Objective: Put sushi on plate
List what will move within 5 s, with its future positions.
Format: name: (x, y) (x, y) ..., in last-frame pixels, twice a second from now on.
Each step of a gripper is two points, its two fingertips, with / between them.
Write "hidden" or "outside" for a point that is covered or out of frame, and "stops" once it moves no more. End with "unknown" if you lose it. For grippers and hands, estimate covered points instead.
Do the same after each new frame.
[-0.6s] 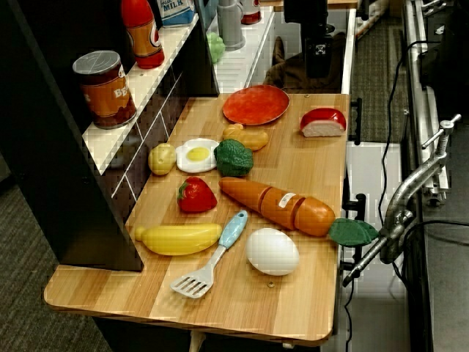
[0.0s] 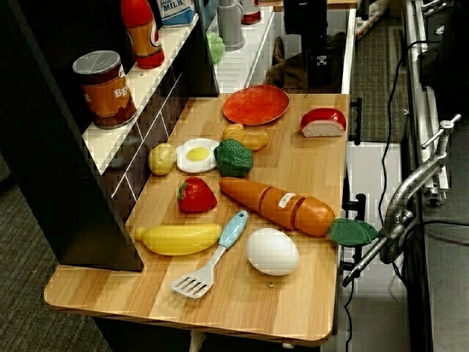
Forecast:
red and white toy sushi: (323, 122) (323, 122) (323, 122) (324, 124) (324, 125) (324, 125) (320, 117) (303, 93) (287, 75) (281, 84) (276, 92)
black robot gripper: (320, 87)/(311, 69) (317, 98)/(309, 80) (315, 109)/(307, 92) (319, 120)/(311, 103) (327, 132)/(319, 114) (333, 139)/(325, 121) (328, 129)/(321, 113) (310, 105)/(303, 89) (292, 87)/(286, 72) (287, 96)/(281, 80) (281, 104)/(276, 88)

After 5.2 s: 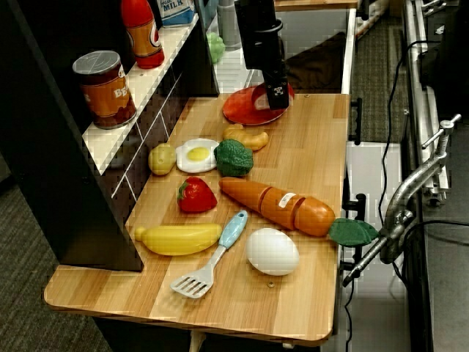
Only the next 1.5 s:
red and white toy sushi: (273, 95) (275, 104) stops
black robot gripper: (279, 108)/(274, 92) (281, 115)/(276, 99) (284, 121)/(278, 102) (287, 122)/(278, 99)

